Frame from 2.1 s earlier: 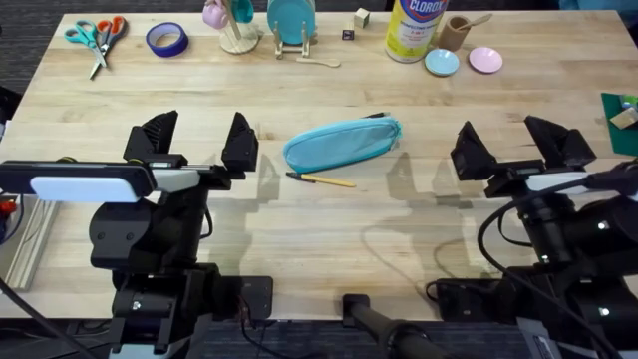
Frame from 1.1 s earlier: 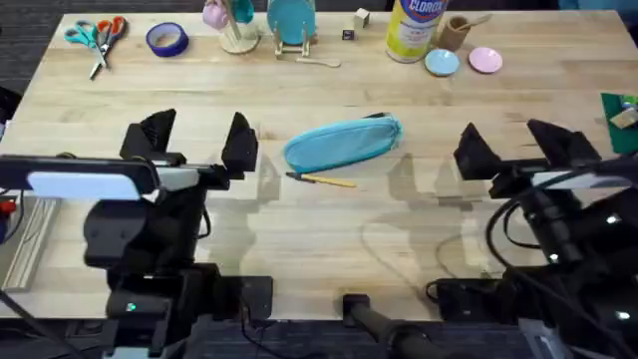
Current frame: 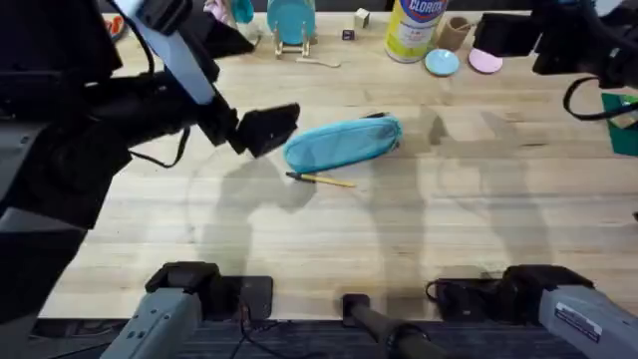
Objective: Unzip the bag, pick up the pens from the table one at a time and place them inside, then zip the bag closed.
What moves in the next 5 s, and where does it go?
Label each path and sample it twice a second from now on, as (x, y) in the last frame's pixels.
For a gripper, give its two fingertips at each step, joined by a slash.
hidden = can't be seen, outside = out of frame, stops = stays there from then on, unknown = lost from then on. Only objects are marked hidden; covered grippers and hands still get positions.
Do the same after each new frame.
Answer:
robot's left gripper: (255, 50)/(295, 101) (269, 62)/(304, 116) (273, 96)/(301, 140) (282, 112)/(301, 154) (289, 122)/(305, 159) (293, 121)/(308, 158) (301, 128)/(314, 164) (307, 144)/(307, 145) stops
robot's right gripper: (484, 25)/(542, 25) (483, 28)/(544, 21) (486, 20)/(548, 11) (486, 20)/(549, 10) (489, 12)/(553, 1) (489, 12)/(554, 0) (489, 11)/(554, 0) (489, 11)/(554, 0) (489, 12)/(552, 1) (504, 32)/(551, 14) (481, 66)/(515, 35)

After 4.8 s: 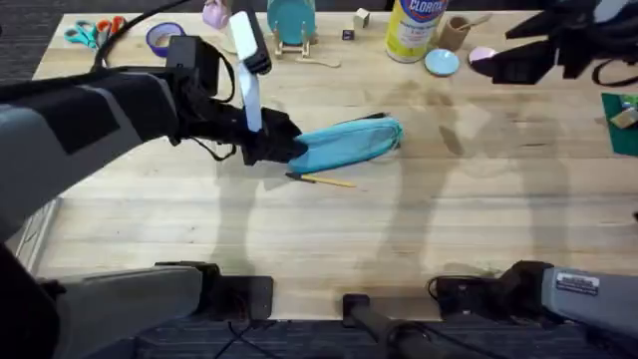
robot's right gripper: (477, 59)/(509, 32) (474, 70)/(503, 31) (446, 104)/(455, 68) (447, 125)/(449, 89) (450, 132)/(452, 95) (450, 133)/(452, 95) (445, 133)/(445, 95) (429, 140)/(426, 102) (414, 149)/(408, 113) (406, 148)/(399, 112) (398, 152)/(391, 122)

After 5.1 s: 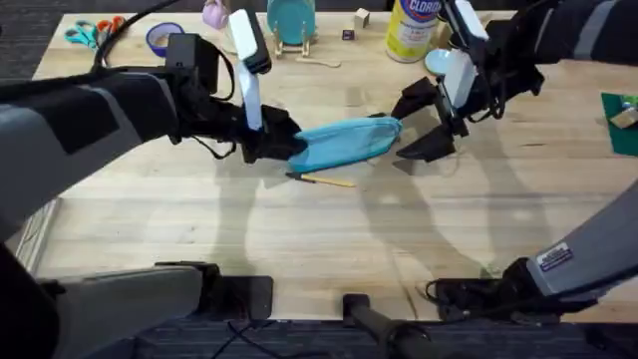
teal zippered pencil bag: (343, 143) (343, 146) (343, 144) (342, 142) (341, 142) (339, 141) (337, 140) (336, 139) (336, 138) (334, 137) (331, 133)
robot's right gripper: (397, 151)/(391, 122) (394, 136)/(394, 135) (402, 127)/(402, 127) (404, 116)/(404, 116) (403, 117)/(403, 117) (386, 113)/(386, 113) (367, 111)/(367, 111) (358, 103)/(358, 103) (359, 97)/(358, 97) (354, 97)/(354, 97) (343, 90)/(343, 90)

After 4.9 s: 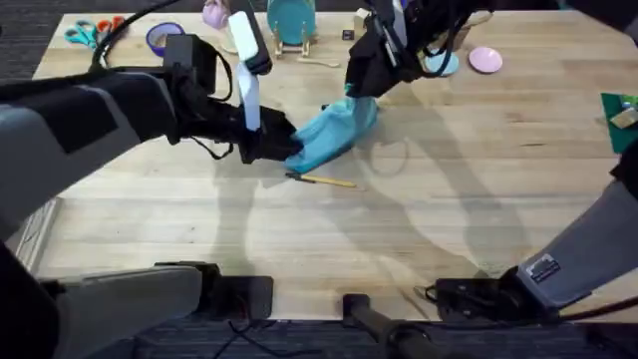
robot's right gripper: (345, 91)/(345, 91) (338, 85)/(338, 85) (304, 110)/(304, 110) (298, 114)/(298, 114) (325, 123)/(303, 74) (333, 102)/(311, 46) (330, 89)/(324, 32) (319, 66)/(350, 36) (327, 60)/(374, 54) (335, 67)/(386, 61) (344, 107)/(394, 98)

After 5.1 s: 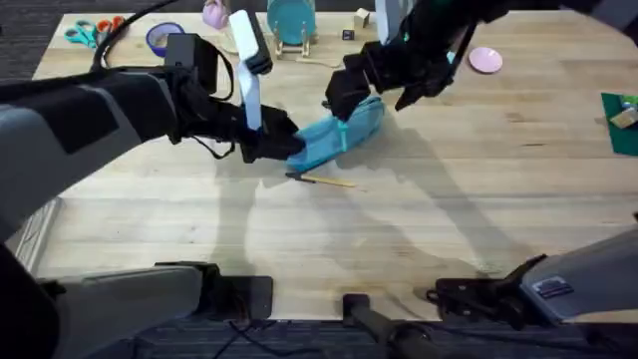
robot's right gripper: (346, 114)/(395, 105) (332, 127)/(378, 118) (322, 128)/(365, 121) (322, 131)/(361, 126) (336, 129)/(348, 128) (341, 129)/(341, 129) (338, 129)/(338, 129) (332, 124)/(332, 124) (330, 115)/(330, 115) (330, 116)/(330, 116) (316, 131)/(316, 131)

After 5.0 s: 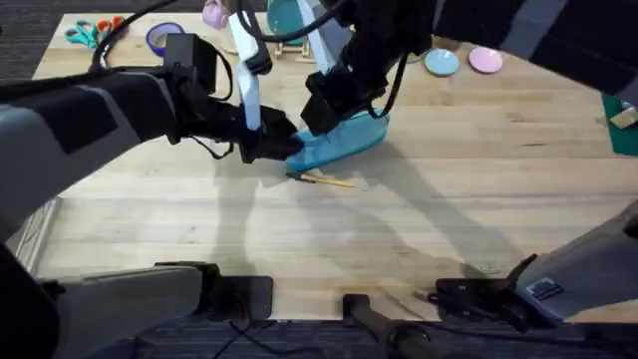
robot's left gripper: (304, 141)/(304, 141) (304, 141)/(304, 141) (304, 141)/(304, 141) (304, 142)/(304, 142) (304, 141)/(304, 141) (304, 141)/(304, 141) (303, 137)/(306, 144) (298, 124)/(312, 160) (281, 100)/(302, 147) (246, 101)/(286, 144) (241, 102)/(283, 141)
robot's right gripper: (316, 131)/(316, 131) (314, 133)/(314, 132) (299, 146)/(299, 145) (297, 145)/(297, 145) (263, 163)/(300, 135) (290, 147)/(329, 127) (320, 112)/(360, 99) (318, 107)/(358, 93) (333, 87)/(369, 56) (353, 92)/(358, 38) (362, 91)/(350, 35)

